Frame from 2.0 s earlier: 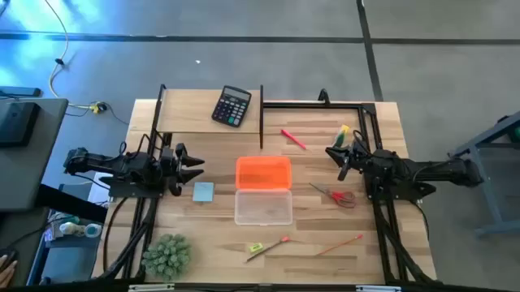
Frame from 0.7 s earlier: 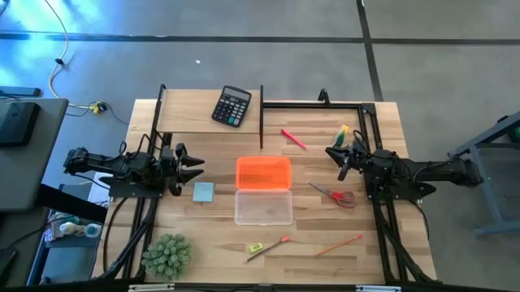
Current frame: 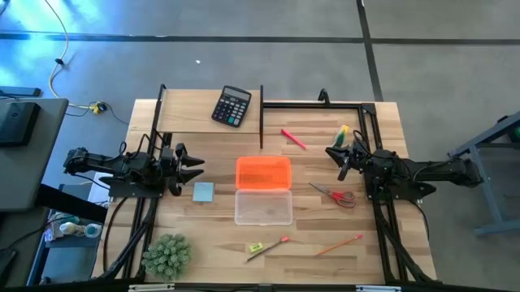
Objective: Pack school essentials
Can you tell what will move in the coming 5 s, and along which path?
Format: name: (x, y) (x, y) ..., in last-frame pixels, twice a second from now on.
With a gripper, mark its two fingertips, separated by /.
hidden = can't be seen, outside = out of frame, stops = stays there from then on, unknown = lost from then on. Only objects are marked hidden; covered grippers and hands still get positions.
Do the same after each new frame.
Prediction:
robot's left gripper: (205, 163)/(204, 171) (205, 163)/(204, 171) (205, 159)/(204, 166) (204, 158)/(204, 161) (205, 159)/(204, 167) (200, 152)/(200, 165) (200, 154)/(202, 167) (200, 167)/(203, 181) (202, 173)/(201, 193) (203, 177)/(202, 197) (203, 179)/(202, 199)

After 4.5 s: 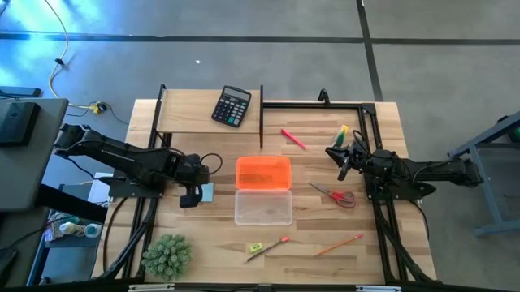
blue sticky note pad: (203, 192) (203, 192) (203, 192) (203, 192) (203, 192) (204, 192) (216, 189) (234, 192) (249, 204) (251, 210) (251, 210)
robot's left gripper: (203, 177)/(202, 197) (203, 179)/(202, 199) (205, 182)/(204, 202) (206, 184)/(204, 203) (206, 184)/(205, 201) (206, 187)/(206, 200) (217, 184)/(218, 198) (242, 180)/(241, 195) (253, 196)/(253, 212) (251, 201)/(251, 218) (252, 199)/(251, 220)

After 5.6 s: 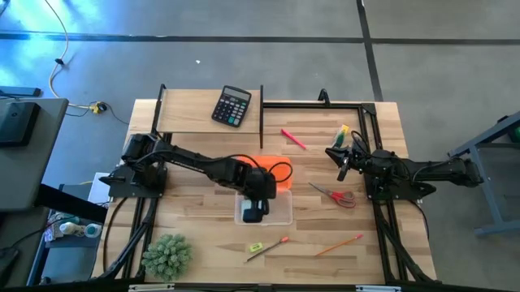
robot's left gripper: (268, 192)/(266, 214) (287, 181)/(291, 202) (275, 158)/(287, 180) (245, 155)/(260, 175) (242, 155)/(258, 173) (243, 160)/(255, 182) (242, 172)/(250, 195) (241, 181)/(247, 205) (241, 185)/(245, 210) stops
robot's right gripper: (325, 150)/(326, 150) (325, 150)/(326, 150) (325, 150)/(326, 149) (330, 141)/(330, 140) (341, 142)/(340, 141) (349, 176)/(347, 170) (361, 198)/(359, 191) (365, 219)/(363, 212) (360, 238)/(357, 231) (359, 240)/(356, 232) (361, 243)/(358, 236)

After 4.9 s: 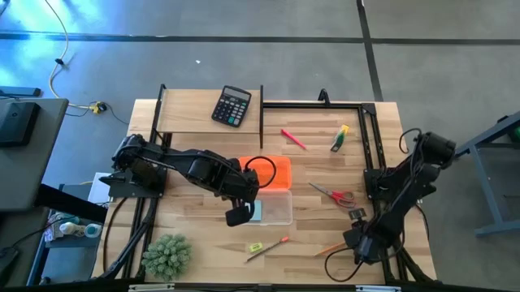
orange pencil: (339, 245) (339, 245) (338, 244) (325, 235) (298, 220) (276, 203) (265, 191) (265, 203) (264, 208) (263, 211) (261, 215)
robot's left gripper: (243, 186)/(247, 211) (243, 187)/(247, 212) (242, 189)/(245, 213) (231, 177)/(235, 202) (223, 164)/(226, 190) (217, 162)/(218, 189) (217, 162)/(219, 188) (217, 162)/(219, 188) (217, 163)/(219, 189) stops
robot's right gripper: (360, 243)/(357, 235) (361, 242)/(359, 235) (360, 239)/(360, 238) (355, 250)/(355, 249) (321, 243)/(321, 243) (288, 210)/(288, 210) (278, 209)/(278, 209) (281, 217)/(281, 216) (285, 217)/(285, 217) stops

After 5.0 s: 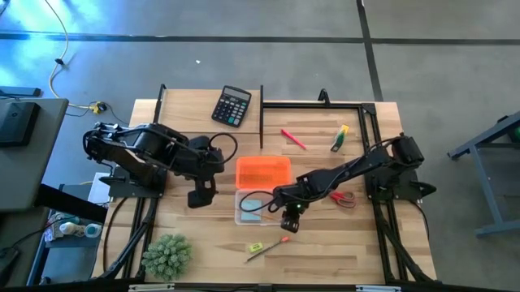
robot's left gripper: (216, 166)/(217, 193) (212, 179)/(210, 207) (221, 191)/(219, 220) (232, 204)/(233, 232) (238, 214)/(243, 241) (251, 226)/(258, 251) (250, 227)/(260, 249) (248, 230)/(257, 251) (248, 235)/(255, 251) (253, 239)/(258, 253) (253, 243)/(256, 254)
robot's right gripper: (285, 220)/(287, 215) (274, 212)/(276, 207) (279, 192)/(282, 187) (294, 182)/(296, 177) (305, 181)/(307, 176) (313, 187)/(314, 181) (317, 190)/(319, 184) stops

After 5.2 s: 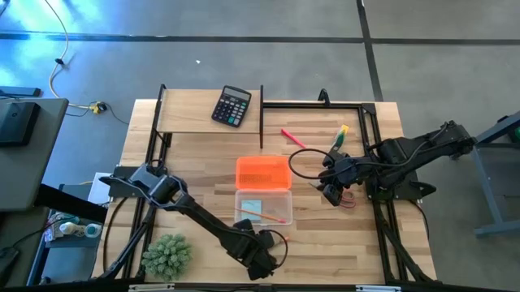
robot's left gripper: (253, 243)/(257, 254) (252, 243)/(256, 254) (251, 247)/(253, 254) (252, 249)/(252, 252) (254, 250)/(255, 253) (255, 244)/(255, 247) (260, 220)/(260, 223) (263, 207)/(262, 209) (264, 198)/(264, 201) (261, 197)/(260, 205) (262, 200)/(261, 207)

